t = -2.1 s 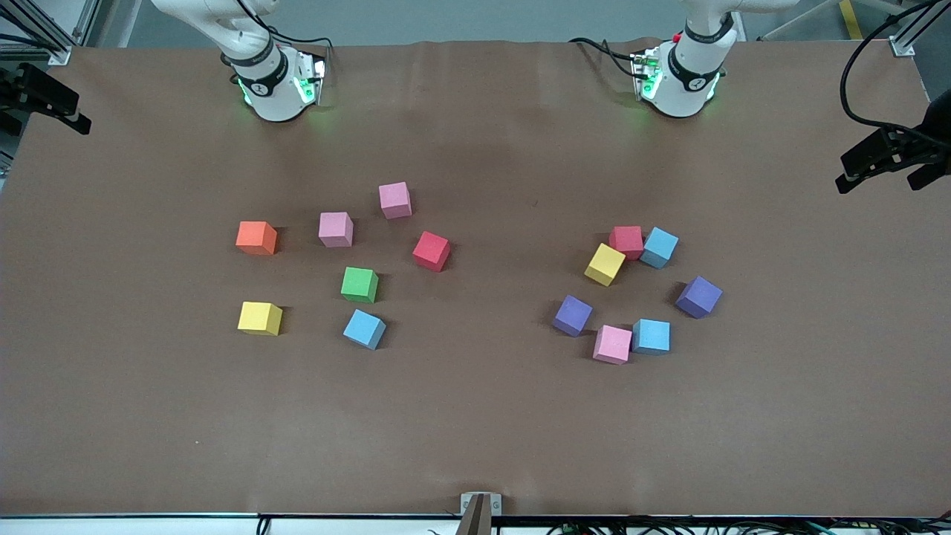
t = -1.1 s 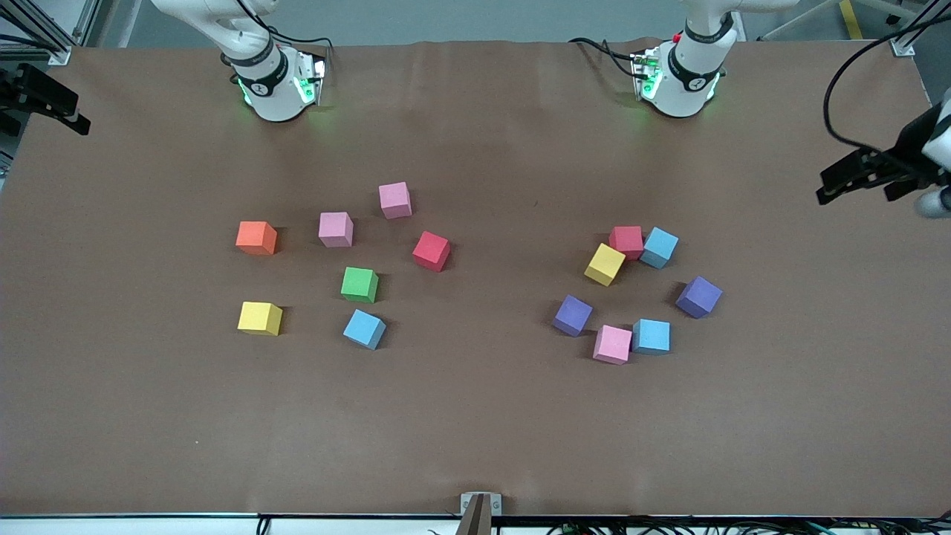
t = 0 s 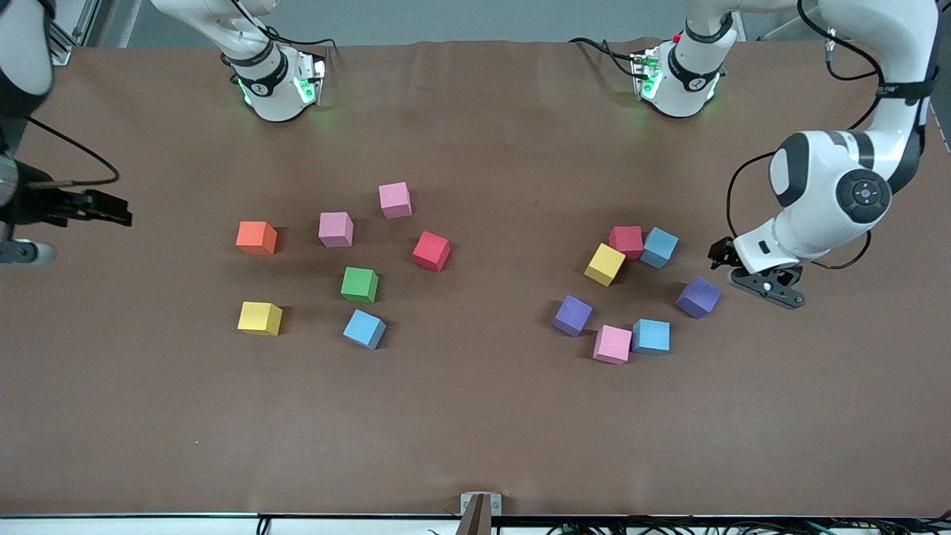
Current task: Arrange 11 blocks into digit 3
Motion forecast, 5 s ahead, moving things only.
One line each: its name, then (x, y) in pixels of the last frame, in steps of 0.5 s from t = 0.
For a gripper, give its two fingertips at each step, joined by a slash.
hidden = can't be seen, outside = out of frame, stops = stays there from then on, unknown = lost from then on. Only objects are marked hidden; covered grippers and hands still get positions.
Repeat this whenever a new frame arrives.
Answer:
purple cube: (698, 297) (698, 297) (698, 297) (699, 302) hidden hidden hidden (489, 210) (485, 206) (478, 201) (477, 201)
robot's left gripper: (717, 262)/(758, 279) (702, 270)/(739, 290) (688, 280)/(723, 301) (691, 291)/(714, 304) (683, 283)/(707, 292) (600, 241)/(626, 244) (527, 213)/(552, 211) (486, 210)/(509, 207) (472, 205)/(494, 204) (466, 199)/(488, 198) (465, 198)/(488, 198)
robot's right gripper: (64, 217)/(124, 217) (153, 216)/(202, 232) (237, 176)/(268, 211) (278, 135)/(291, 175) (347, 146)/(352, 182) (373, 175)/(376, 209) (384, 182)/(387, 214) (391, 192)/(393, 216) (394, 195)/(395, 215) stops

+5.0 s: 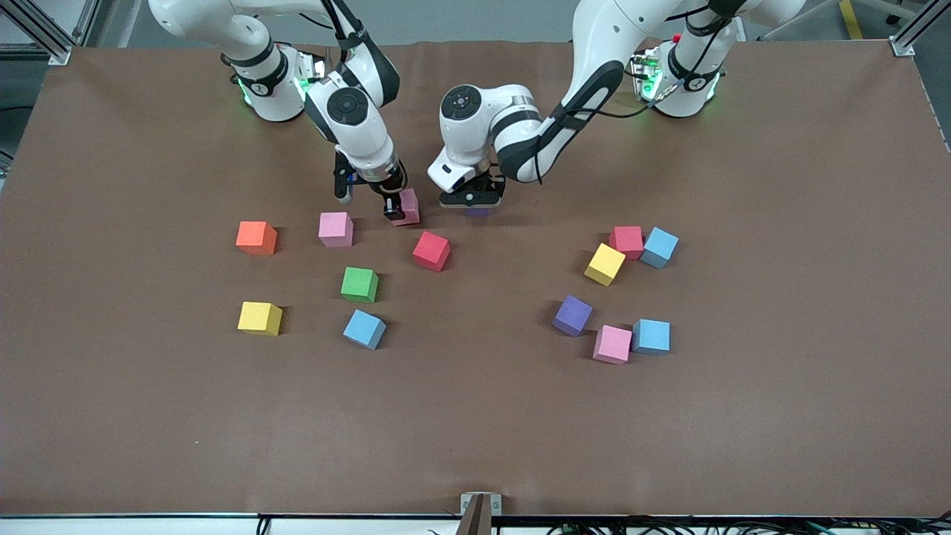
pink cube: (404, 207) (411, 212) (423, 208) (434, 203) (440, 201) (445, 198) stops
yellow cube: (605, 265) (605, 265) (605, 265) (605, 265) (604, 265) (604, 266) (602, 266) (592, 263) (581, 260) (567, 251) (548, 230)
robot's left gripper: (465, 198)/(488, 198) (461, 202)/(498, 201) (506, 237)/(547, 237) (564, 256)/(605, 267) (581, 254)/(619, 268) (587, 250)/(623, 266) (589, 253)/(624, 269) (593, 263)/(615, 272) (579, 262)/(602, 264) (560, 251)/(579, 241) (548, 234)/(554, 214)
robot's right gripper: (399, 198)/(400, 217) (406, 203)/(406, 222) (418, 203)/(417, 223) (432, 193)/(432, 214) (438, 188)/(438, 209) (445, 187)/(445, 207) (448, 187)/(448, 207) (448, 188)/(449, 207) (446, 184)/(447, 213) (449, 180)/(449, 213) (446, 174)/(448, 209)

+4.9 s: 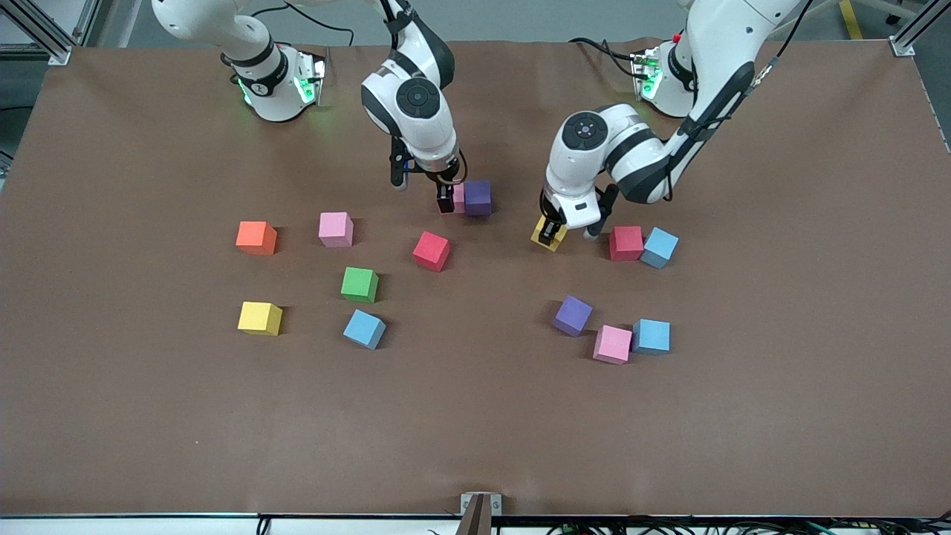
yellow cube: (550, 233) (533, 210) (522, 208) (512, 206) stops
red cube: (431, 251) (431, 251) (431, 252) (431, 252) (434, 250) (441, 244) (449, 231) (450, 224) stops
robot's left gripper: (548, 237)/(556, 218) (535, 213)/(535, 193) (517, 207)/(517, 187) (511, 212)/(511, 192) (508, 211)/(508, 191) (505, 211)/(505, 190) (505, 216)/(505, 185) (512, 223)/(512, 189) (531, 246)/(536, 209) (557, 280)/(569, 242) (580, 312)/(599, 278)
robot's right gripper: (448, 173)/(449, 208) (415, 203)/(436, 233) (410, 231)/(444, 247) (410, 244)/(444, 259) (419, 250)/(440, 258) (423, 250)/(446, 250) (437, 236)/(459, 234) (435, 230)/(457, 228) stops

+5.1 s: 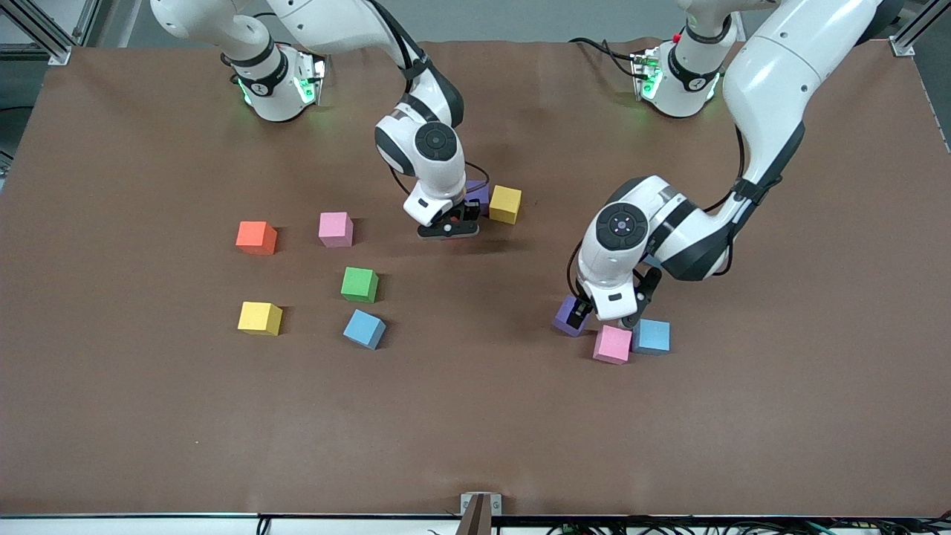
purple cube: (572, 315) (572, 315) (572, 315) (573, 315) (574, 319) (564, 312) (552, 303) (542, 296) stops
robot's left gripper: (580, 316)/(599, 281) (573, 330)/(591, 296) (571, 327)/(588, 294) (572, 324)/(587, 299) (576, 330)/(587, 310) (565, 321)/(575, 301) (546, 306)/(556, 285) stops
robot's right gripper: (439, 226)/(462, 224) (440, 225)/(462, 223) (440, 225)/(462, 223) (439, 225)/(462, 223) (435, 223)/(464, 223) (429, 218)/(468, 217) (385, 236)/(425, 243) (348, 260)/(385, 272) (328, 282)/(364, 294) (337, 279)/(372, 290) (353, 280)/(376, 285)

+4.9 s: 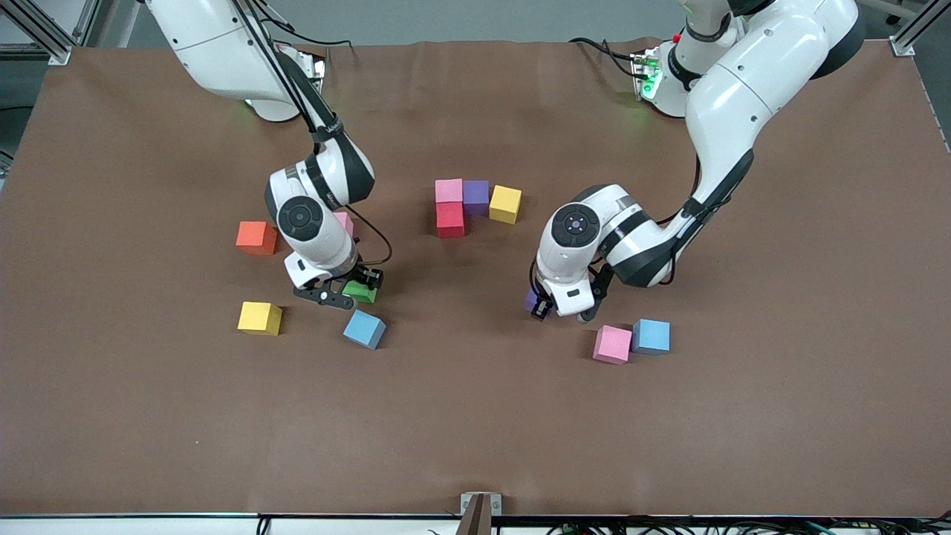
green cube: (361, 284) (400, 274) (435, 260) (449, 254) (450, 249) stops
robot's right gripper: (347, 281)/(369, 286) (388, 271)/(412, 273) (423, 257)/(448, 257) (435, 251)/(459, 251) (434, 247)/(457, 248) (439, 242)/(462, 244) (438, 242)/(462, 244) (438, 242)/(461, 245) (438, 243)/(460, 245) (435, 242)/(463, 245) (430, 241)/(468, 246)

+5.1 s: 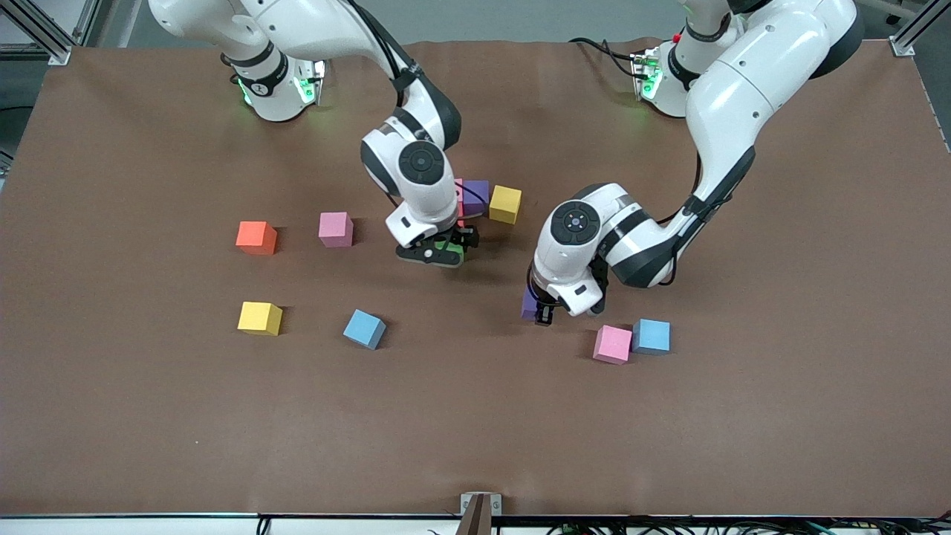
purple cube: (538, 303) (513, 274) (492, 255) (482, 247) (479, 248) stops
light blue cube: (364, 328) (364, 328) (364, 328) (364, 328) (364, 328) (364, 328) (371, 328) (391, 322) (416, 306) (439, 292) (447, 283)
robot's left gripper: (543, 314)/(546, 292) (519, 279)/(516, 258) (498, 260)/(496, 239) (490, 252)/(489, 232) (485, 255)/(485, 235) (483, 257)/(483, 236) (484, 272)/(482, 237) (481, 266)/(479, 230) (515, 278)/(515, 237) (585, 322)/(589, 281) (618, 361)/(623, 322)
robot's right gripper: (425, 243)/(464, 248) (366, 273)/(403, 288) (351, 304)/(387, 321) (336, 314)/(370, 334) (341, 318)/(373, 336) (346, 323)/(374, 339) (350, 326)/(372, 338) (377, 319)/(397, 324) (408, 304)/(429, 305) (428, 291)/(449, 291) (436, 283)/(456, 282)

